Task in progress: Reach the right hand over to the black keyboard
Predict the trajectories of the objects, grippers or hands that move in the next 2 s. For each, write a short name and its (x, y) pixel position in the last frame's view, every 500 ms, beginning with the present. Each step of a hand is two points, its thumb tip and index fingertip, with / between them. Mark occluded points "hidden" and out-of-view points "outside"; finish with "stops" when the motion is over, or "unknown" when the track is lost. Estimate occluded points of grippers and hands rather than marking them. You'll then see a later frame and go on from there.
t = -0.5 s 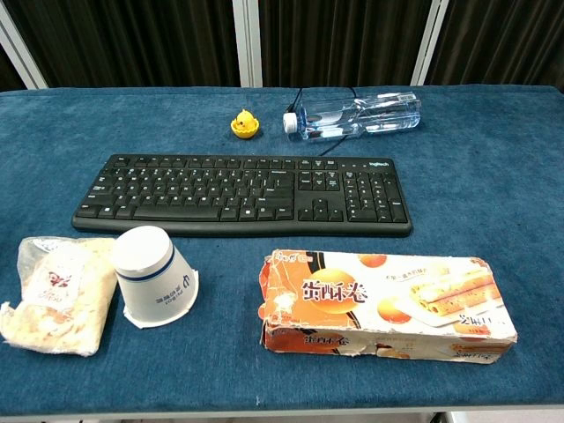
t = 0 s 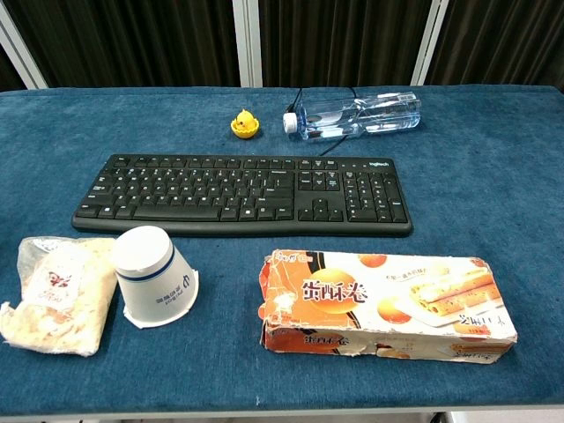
black five-fingered robot hand: outside (421, 123)/(362, 97) (293, 157)/(267, 151) (281, 176)/(261, 174) (281, 167)/(259, 163)

